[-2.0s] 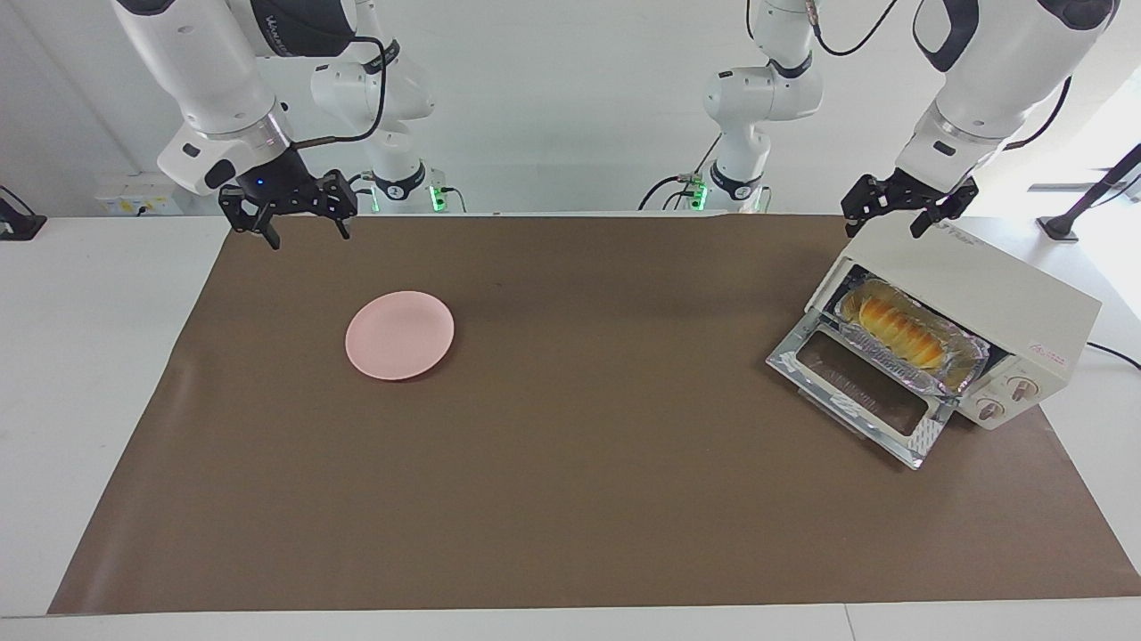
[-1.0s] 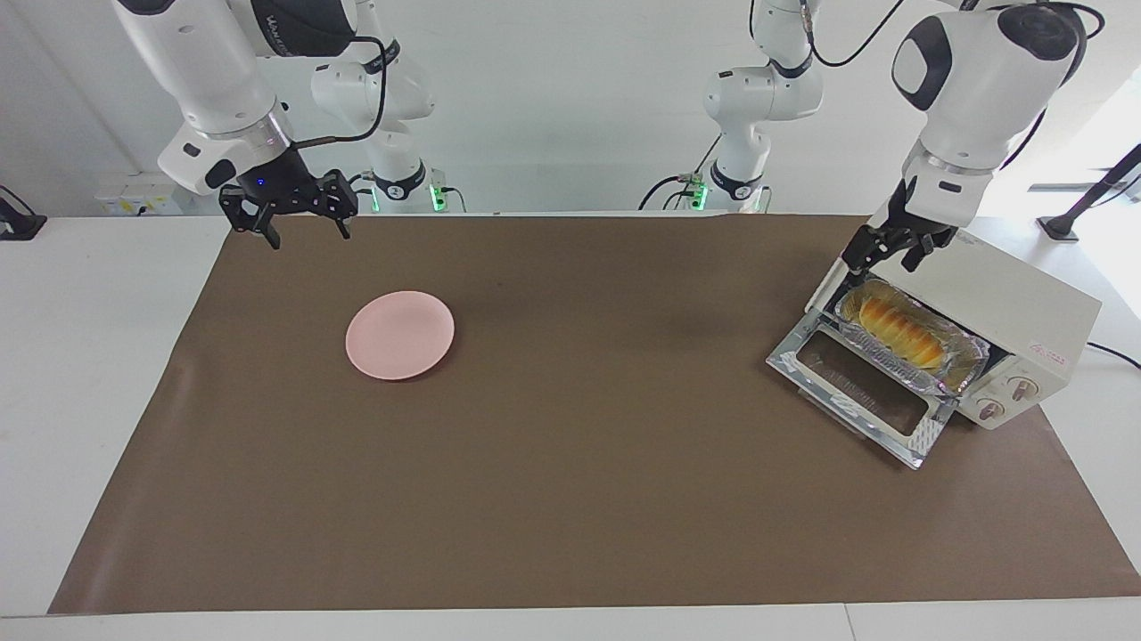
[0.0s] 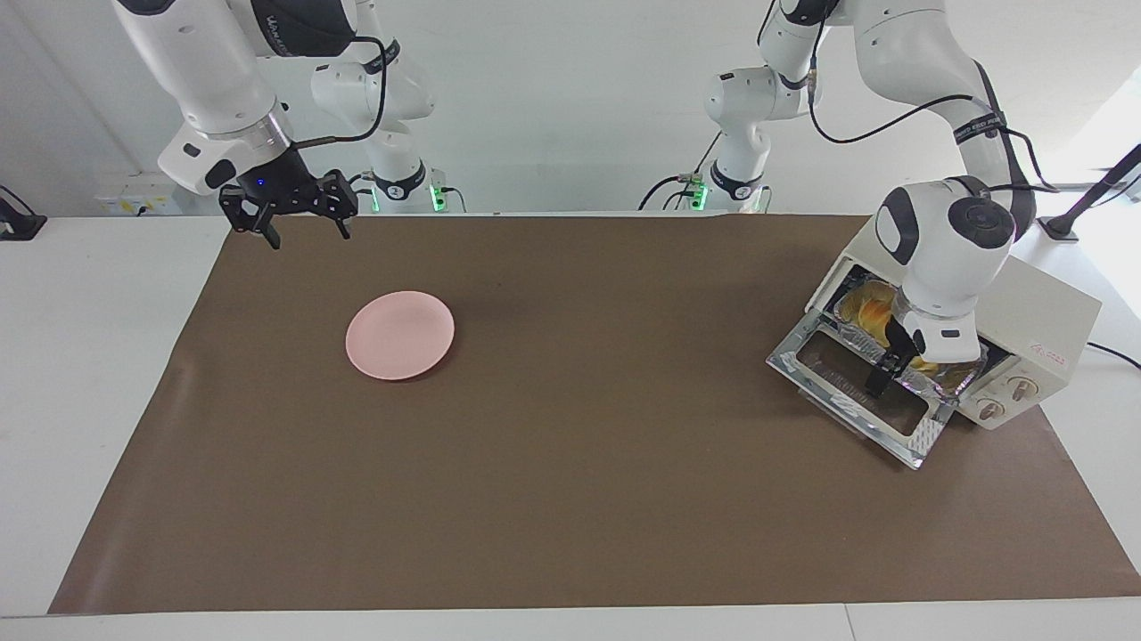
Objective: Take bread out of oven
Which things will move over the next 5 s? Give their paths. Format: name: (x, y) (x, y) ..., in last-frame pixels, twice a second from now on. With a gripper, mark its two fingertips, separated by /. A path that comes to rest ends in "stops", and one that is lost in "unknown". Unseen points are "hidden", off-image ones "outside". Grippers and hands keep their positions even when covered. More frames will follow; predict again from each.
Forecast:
foil tray: (906, 333) (902, 344) (736, 372) (626, 377) stops
yellow bread loaf: (899, 329) (895, 342) (735, 369) (629, 377) stops
robot's left gripper: (877, 397)/(902, 367) (880, 385)/(885, 380) (742, 396)/(743, 396) (584, 392)/(585, 392) (583, 397)/(587, 397) (635, 407)/(682, 395) (813, 297)/(873, 287) (851, 226)/(913, 220) (840, 218)/(901, 214) stops
robot's right gripper: (279, 243)/(343, 234) (279, 243)/(343, 234) (271, 243)/(336, 235) (269, 243)/(334, 235) (271, 243)/(336, 235) (272, 243)/(337, 235) (295, 246)/(358, 235) (393, 271)/(452, 260) (496, 318)/(549, 307) (549, 370)/(600, 363) (554, 394)/(599, 387)

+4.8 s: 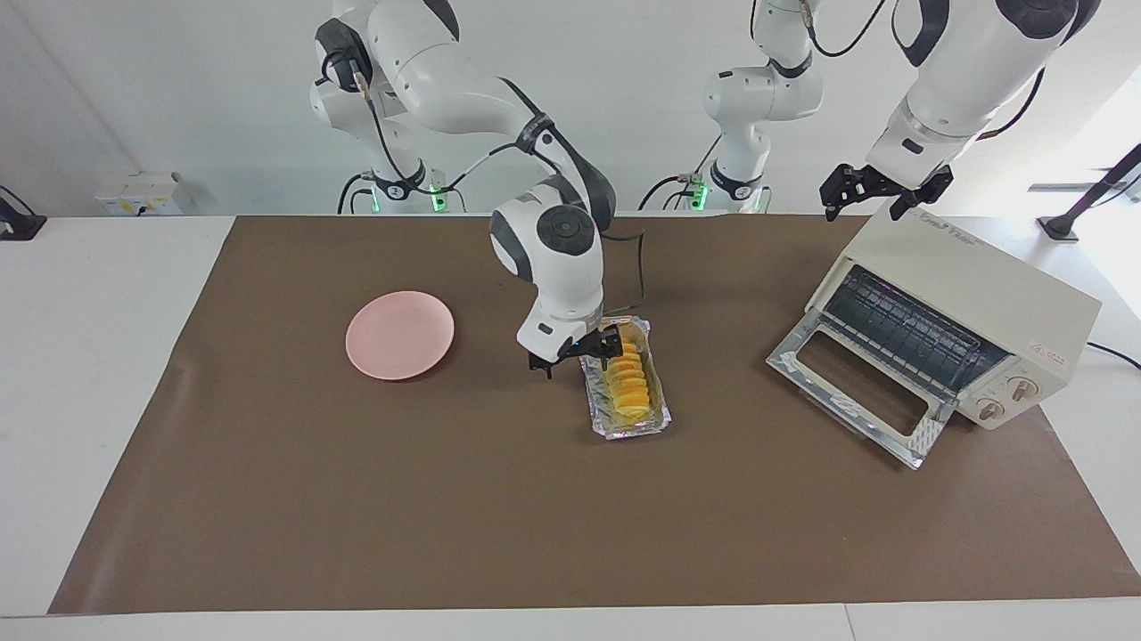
foil tray: (620, 376) (618, 377) (617, 377) (585, 383) (491, 414) (430, 443) (413, 456) stops
yellow bread loaf: (624, 379) (623, 380) (622, 380) (591, 386) (501, 417) (442, 442) (427, 453) (426, 454) (426, 454) (426, 454) (419, 438)
robot's right gripper: (550, 389)/(599, 382) (567, 397)/(593, 392) (581, 398)/(582, 398) (564, 394)/(565, 394) (449, 432)/(450, 432) (375, 470)/(376, 470) (376, 477)/(379, 477) (365, 468)/(404, 456) (396, 467)/(432, 455) (407, 473)/(436, 463) (409, 457)/(417, 455)

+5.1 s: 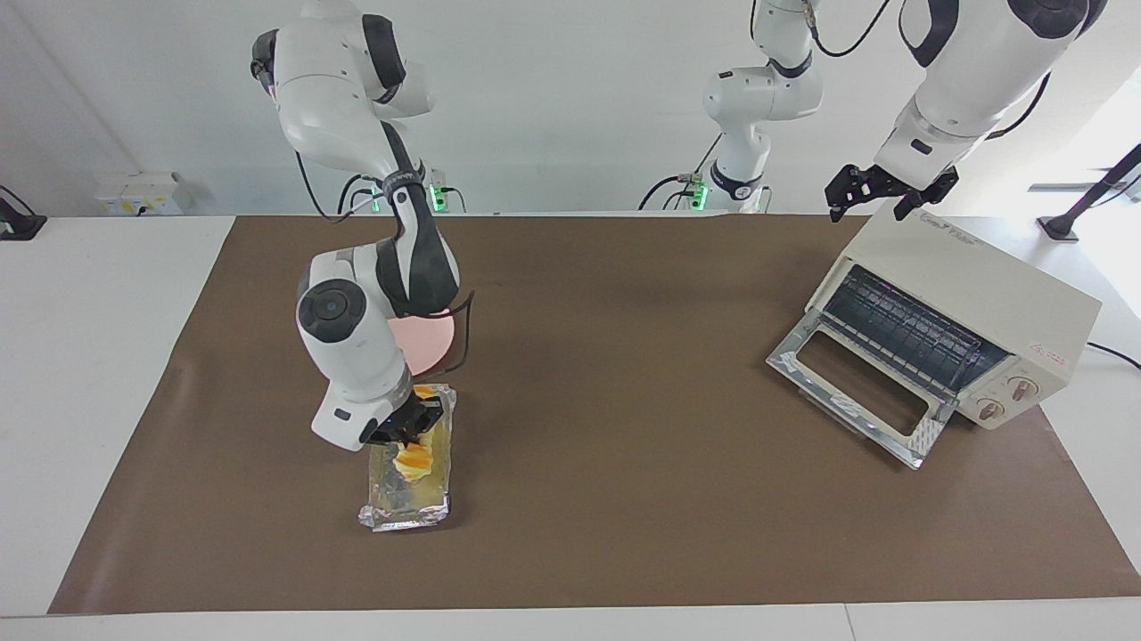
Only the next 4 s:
yellow bread loaf: (417, 433) (417, 347) (410, 328) stops
robot's right gripper: (408, 444)/(413, 442) (407, 360)/(412, 358) (405, 336)/(410, 335) (405, 341)/(410, 340) (392, 335)/(422, 325) (341, 299)/(396, 283) (306, 253)/(365, 237) (244, 241)/(311, 231) (263, 252)/(328, 241)

